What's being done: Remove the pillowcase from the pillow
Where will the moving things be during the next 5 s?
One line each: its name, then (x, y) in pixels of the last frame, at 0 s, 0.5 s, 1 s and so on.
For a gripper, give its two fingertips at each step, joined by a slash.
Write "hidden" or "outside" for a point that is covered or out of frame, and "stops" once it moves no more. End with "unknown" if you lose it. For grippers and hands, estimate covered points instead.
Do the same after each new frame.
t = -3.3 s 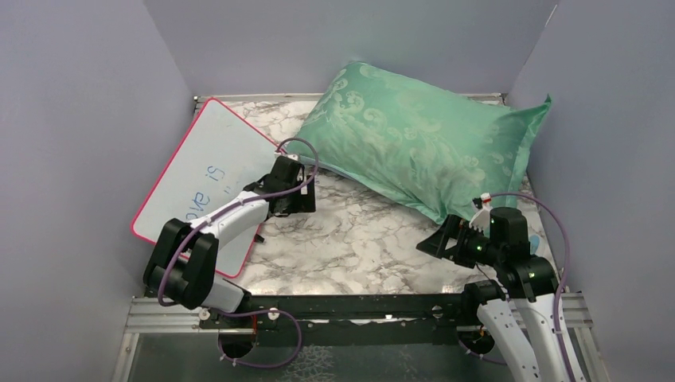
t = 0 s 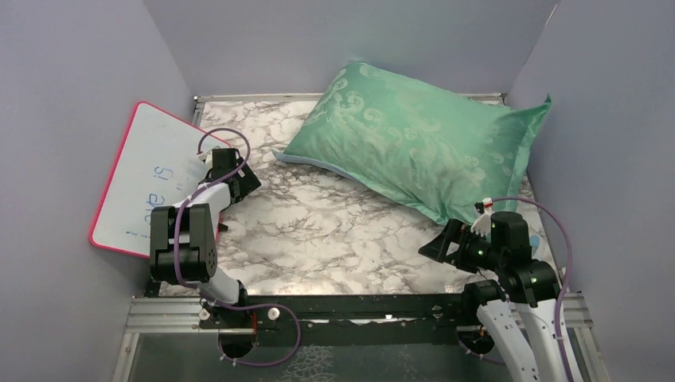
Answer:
green and blue pillowcase: (420, 146) (420, 146) (420, 146) (415, 148) (397, 158) (392, 161) (392, 161) (380, 172) (372, 186) (372, 193) (372, 193)
robot's left gripper: (229, 200)/(252, 185) (246, 189)/(270, 176) (265, 185)/(290, 178) (267, 195)/(292, 190) (267, 195)/(292, 191) (266, 196)/(292, 191) (268, 197)/(294, 193) (271, 198)/(296, 194) (319, 201)/(340, 205) (348, 218)/(360, 222) (345, 220)/(357, 223)
robot's right gripper: (421, 250)/(442, 257) (423, 237)/(445, 241) (475, 173)/(509, 188) (445, 184)/(466, 192) (407, 218)/(410, 217) (455, 165)/(487, 170) (452, 139)/(487, 147) (425, 161)/(439, 162) (398, 206)/(405, 204) (409, 201)/(432, 201) (448, 177)/(478, 188)

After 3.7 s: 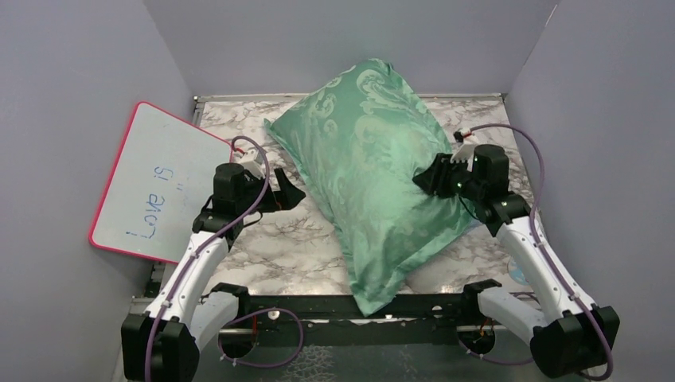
green and blue pillowcase: (373, 177) (371, 192) (372, 193) (372, 193) (372, 192) (372, 192) (376, 185) (401, 146) (342, 173) (337, 180) (332, 191)
robot's left gripper: (282, 195)/(305, 193) (344, 215)/(363, 223) (346, 219)/(357, 222) (345, 220)/(357, 223) (343, 222)/(355, 225) (341, 223)/(353, 226) (322, 214)/(348, 219) (289, 204)/(319, 204) (270, 200)/(300, 195) (274, 200)/(303, 196) (279, 205)/(307, 203)
robot's right gripper: (412, 180)/(421, 179) (396, 211)/(405, 209) (444, 178)/(473, 187) (420, 189)/(449, 197) (425, 175)/(447, 184) (416, 186)/(426, 193) (427, 167)/(428, 168) (430, 108)/(430, 108) (362, 201)/(363, 201) (358, 190)/(371, 184) (400, 179)/(427, 182)

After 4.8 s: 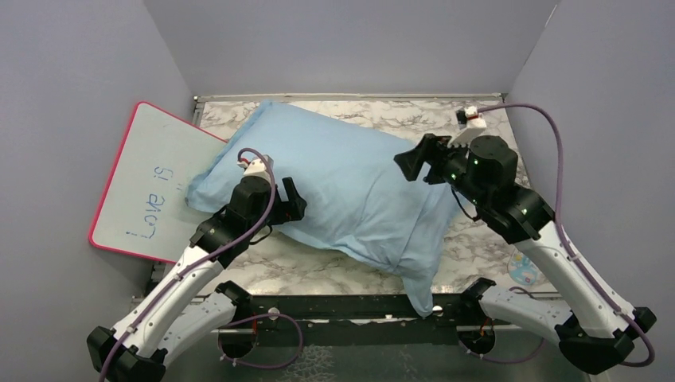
green and blue pillowcase: (333, 189) (331, 194) (347, 185) (355, 180) (355, 180) (349, 175) (345, 173) stops
robot's left gripper: (278, 205)/(305, 202) (281, 209)/(311, 208) (295, 193)/(324, 194) (295, 182)/(324, 183) (340, 195)/(366, 209) (364, 203)/(389, 224) (363, 189)/(386, 208) (369, 190)/(379, 197) (375, 197)/(375, 197) (386, 202)/(386, 202) (380, 195)/(380, 195)
robot's right gripper: (395, 156)/(421, 155) (379, 209)/(401, 213) (381, 215)/(400, 220) (421, 208)/(445, 221) (432, 221)/(457, 241) (410, 205)/(438, 217) (423, 198)/(451, 211) (439, 206)/(462, 223) (422, 218)/(431, 222) (428, 201)/(437, 206) (423, 185)/(442, 196)

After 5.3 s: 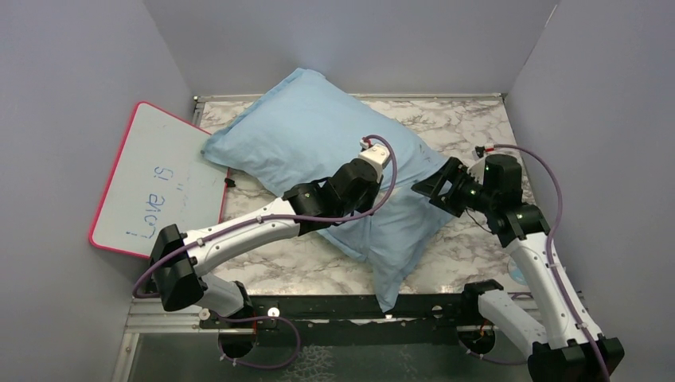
robot's left gripper: (375, 193)/(375, 193) (375, 194)/(375, 194) (359, 187)/(359, 187) (335, 197)/(335, 197) (334, 193)/(348, 198) (347, 159)/(374, 172) (363, 159)/(387, 175) (387, 163)/(405, 181) (377, 157)/(377, 157) (368, 150)/(368, 150) (371, 153)/(371, 153)
robot's right gripper: (414, 187)/(429, 199) (394, 194)/(410, 202) (425, 218)/(425, 218) (413, 235)/(413, 235) (404, 224)/(414, 233) (415, 203)/(437, 219) (425, 179)/(447, 191) (427, 180)/(439, 186) (453, 176)/(453, 176) (455, 193)/(455, 193) (450, 179)/(460, 192)

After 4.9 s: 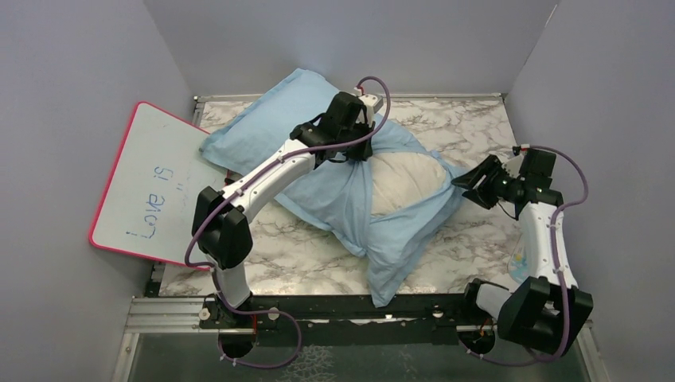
robot's left gripper: (371, 153)/(371, 153) (370, 155)/(370, 155) (367, 155)/(367, 155) (365, 156)/(365, 156) (356, 152)/(373, 160) (346, 170)/(365, 183) (351, 188)/(369, 200) (346, 185)/(346, 185) (342, 185)/(342, 185) stops
robot's right gripper: (453, 181)/(463, 193) (440, 186)/(445, 192) (453, 203)/(453, 203) (452, 200)/(456, 205) (445, 198)/(456, 210) (418, 215)/(430, 226) (400, 220)/(408, 227) (417, 243)/(417, 243) (419, 246)/(421, 249) (412, 219)/(427, 230) (418, 235)/(419, 236)

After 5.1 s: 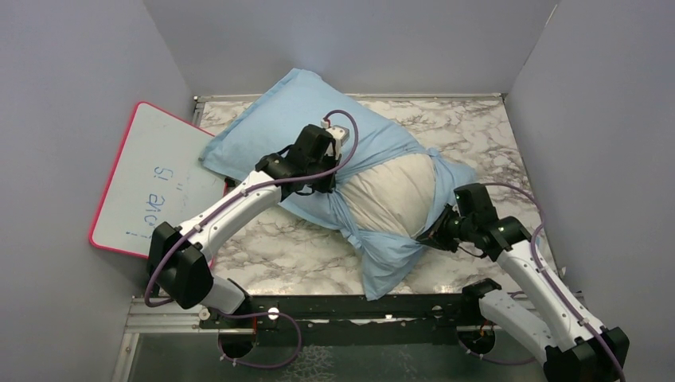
robot's left gripper: (332, 182)/(332, 182) (316, 179)/(316, 179) (312, 184)/(316, 185) (353, 169)/(372, 182) (386, 201)/(403, 222) (379, 206)/(379, 206) (369, 207)/(369, 207) (368, 207)/(368, 207) (371, 206)/(371, 206) stops
robot's right gripper: (420, 239)/(420, 239) (412, 241)/(412, 241) (407, 239)/(407, 239) (416, 229)/(416, 229) (418, 230)/(418, 230) (414, 233)/(414, 233) (422, 199)/(434, 209) (438, 187)/(442, 190) (439, 196)/(444, 200) (423, 206)/(435, 219) (386, 224)/(398, 236)

